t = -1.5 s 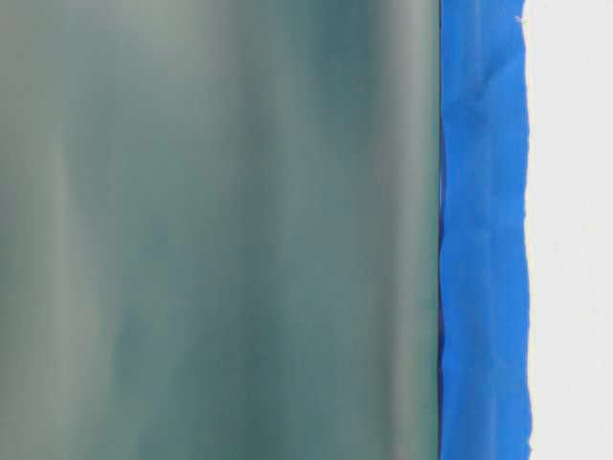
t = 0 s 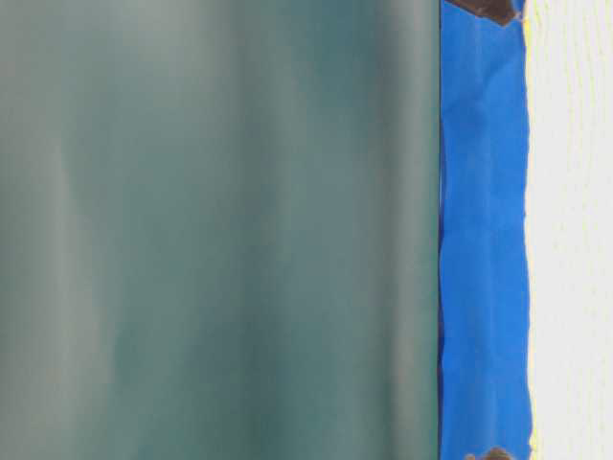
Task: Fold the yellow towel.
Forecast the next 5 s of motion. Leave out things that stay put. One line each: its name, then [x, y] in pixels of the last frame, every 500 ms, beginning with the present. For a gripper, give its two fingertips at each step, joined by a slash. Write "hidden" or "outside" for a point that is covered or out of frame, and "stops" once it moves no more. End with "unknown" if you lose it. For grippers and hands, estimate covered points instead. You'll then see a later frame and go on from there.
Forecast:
yellow checked towel: [571, 230] [566, 229] [561, 229] [557, 228] [566, 230] [576, 232] [587, 222] [597, 209] [608, 197] stops
left gripper: [504, 452]/[471, 457] [504, 450]/[481, 452] [505, 447]/[491, 446] [506, 445]/[501, 441] outside outside outside outside outside outside outside
right gripper: [511, 19]/[484, 13] [505, 19]/[486, 17] [500, 19]/[488, 20] [495, 19]/[489, 24] outside outside outside outside outside outside outside

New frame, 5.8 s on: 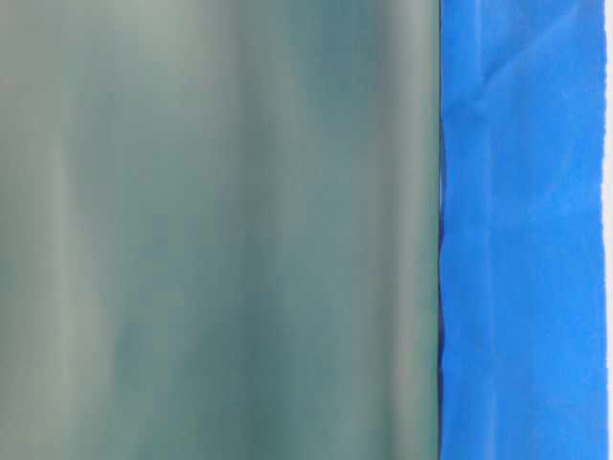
yellow checked towel: [608, 220] [608, 205] [564, 230] [537, 236] [519, 239] [503, 250] [517, 153] [522, 89] [502, 90] [516, 142] [539, 189]
left gripper: outside outside outside outside outside [471, 396]/[453, 384] [514, 144]/[495, 131] [498, 3]/[475, 3] [576, 5]/[557, 3] [611, 143]/[600, 134] [611, 269]/[609, 255]
right gripper: outside outside outside outside [418, 34]/[411, 40] [385, 122]/[380, 128] [373, 169]/[367, 175] [364, 125]/[359, 133] [373, 129]/[368, 136] [396, 186]/[391, 193] [417, 236]/[412, 244]

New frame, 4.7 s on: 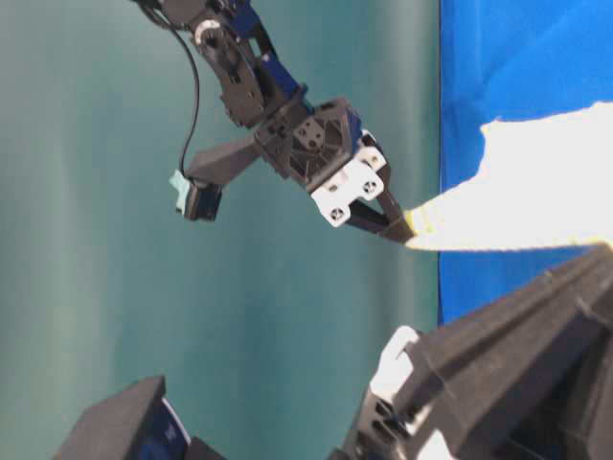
yellow checked towel: [536, 186] [543, 195] [550, 214] [552, 227] [553, 228] [553, 228] [553, 228] [552, 226] [544, 226] stops
left gripper: [611, 261]/[605, 248] [611, 285]/[608, 262] [574, 326]/[559, 283] [417, 344]/[392, 319] [382, 352]/[357, 338] [440, 301]/[425, 294] [500, 283]/[493, 277] [502, 278]/[497, 274] [484, 283]/[479, 279] [473, 295]/[467, 290] [493, 306]/[485, 300]
right gripper: [413, 233]/[407, 241] [423, 243]/[417, 250] [425, 240]/[417, 247] [383, 167]/[375, 173] [387, 140]/[377, 148] [449, 160]/[441, 167] [504, 172]/[498, 178] [500, 168]/[495, 174] [481, 172]/[475, 178] [468, 170]/[461, 176] [481, 154]/[474, 161]

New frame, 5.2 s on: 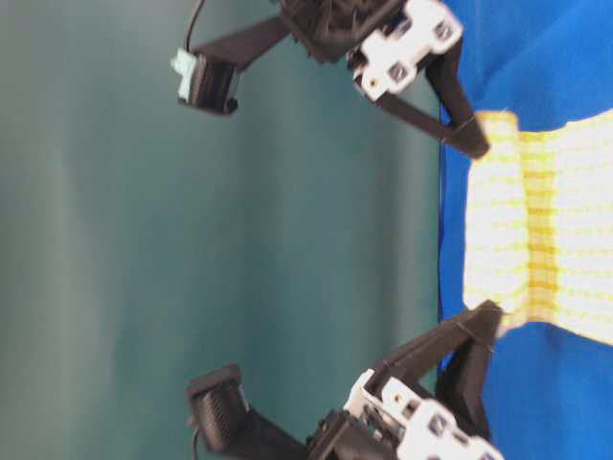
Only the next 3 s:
yellow checked towel: [541, 226] [573, 209] [588, 217] stops
left gripper: [500, 310]/[491, 304] [590, 344]/[579, 332] [611, 376]/[609, 359] [608, 409]/[607, 385] [590, 419]/[580, 403] outside outside
right gripper: [487, 149]/[479, 156] [563, 112]/[552, 122] [611, 89]/[602, 102] [607, 72]/[601, 95] [585, 46]/[544, 82] outside outside

